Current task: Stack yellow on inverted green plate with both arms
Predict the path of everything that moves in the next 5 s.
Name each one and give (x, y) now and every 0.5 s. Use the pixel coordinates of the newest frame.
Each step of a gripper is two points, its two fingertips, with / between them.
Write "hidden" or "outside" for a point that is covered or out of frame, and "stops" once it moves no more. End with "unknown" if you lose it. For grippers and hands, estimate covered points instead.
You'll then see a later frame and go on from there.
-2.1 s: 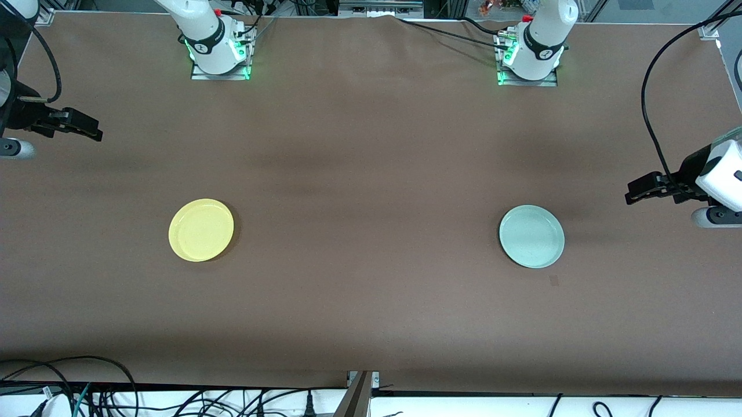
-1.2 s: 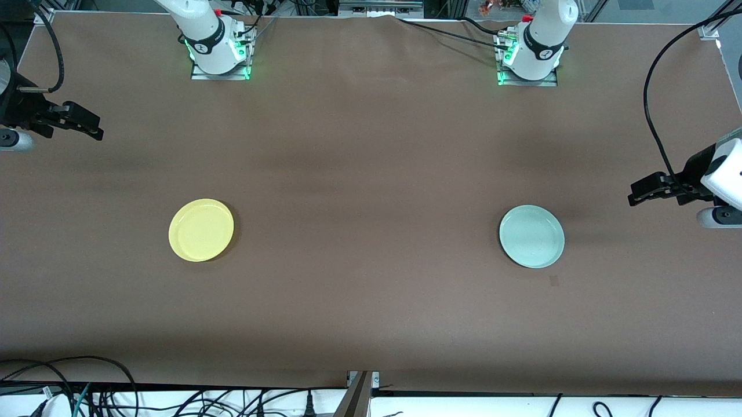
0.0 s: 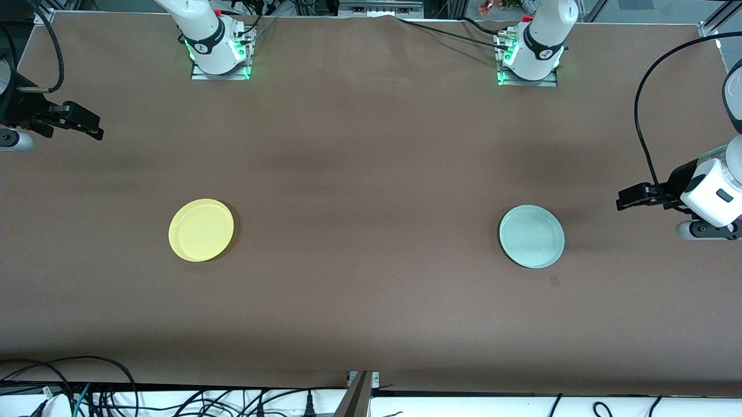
pale green plate: (532, 236) (532, 236) (532, 236) (532, 236) (532, 236) (532, 236) (531, 236) (530, 236) (527, 233) (522, 234) (508, 244)
robot's left gripper: (619, 205)/(662, 205) (611, 205)/(651, 204) (577, 230)/(610, 228) (554, 243)/(581, 244) (549, 236)/(574, 239) (549, 235)/(567, 237) (550, 234)/(563, 236) (549, 233)/(562, 235) (552, 234)/(556, 234) (554, 235)/(554, 236) (543, 251)/(544, 251)

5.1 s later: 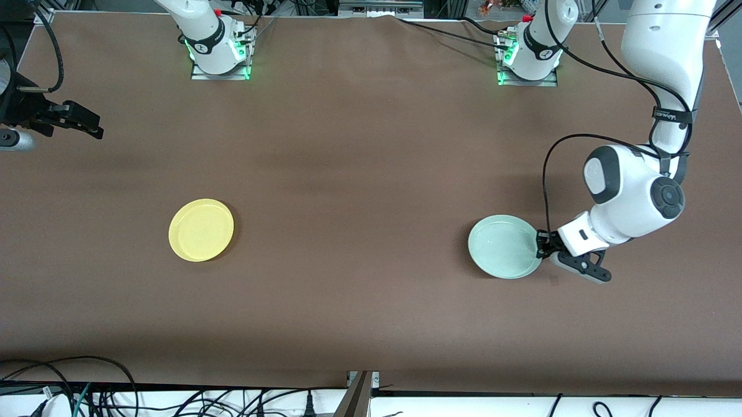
pale green plate: (504, 247) (473, 253) (452, 260) (432, 266) (421, 260) (402, 248) (390, 242) (383, 232) (375, 224) stops
robot's left gripper: (537, 256)/(537, 257) (507, 269)/(508, 269) (474, 270)/(475, 271) (452, 270)/(452, 271) (440, 266)/(440, 266) (408, 242)/(409, 243) (401, 235)/(402, 235) (390, 215)/(390, 215) (369, 188)/(382, 189) (345, 160)/(371, 161) (354, 170)/(386, 172)

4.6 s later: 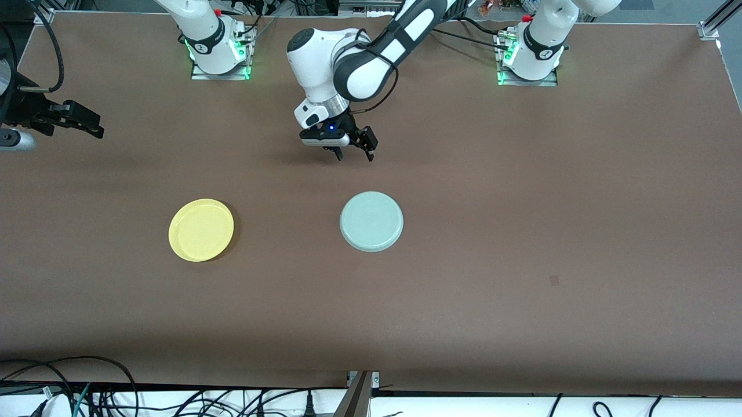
yellow plate: (202, 229) (202, 229) (202, 229) (202, 229) (202, 229) (202, 229) (202, 229) (204, 234) (226, 236) (273, 230) (316, 226)
robot's left gripper: (342, 157)/(370, 158) (363, 178)/(397, 181) (427, 213)/(466, 219) (509, 230)/(552, 235) (570, 227)/(613, 227) (622, 203)/(667, 203) (620, 186)/(664, 187) (615, 183)/(660, 184) stops
robot's right gripper: (54, 131)/(99, 134) (54, 131)/(99, 134) (54, 131)/(99, 134) (54, 131)/(99, 134) (65, 145)/(108, 147) (116, 201)/(151, 203) (154, 232)/(180, 236) (171, 232)/(175, 232) (188, 231)/(189, 231) (248, 221)/(249, 221) (324, 211)/(325, 211)

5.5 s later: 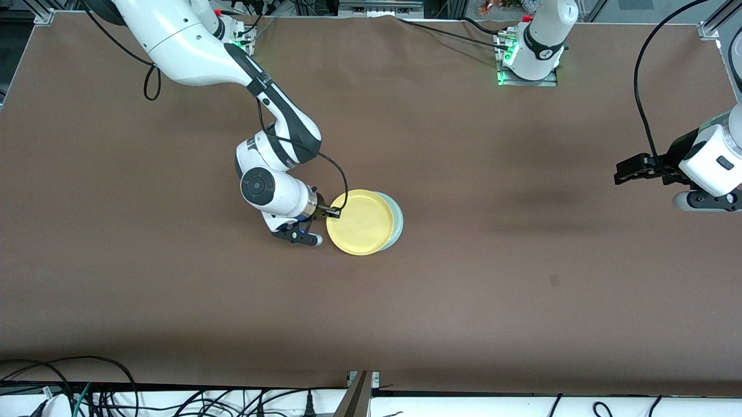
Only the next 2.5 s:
robot's right gripper: (328, 214)/(329, 214) (338, 210)/(339, 210) (331, 212)/(347, 215) (223, 204)/(259, 209) (112, 177)/(154, 177) (83, 147)/(126, 149)

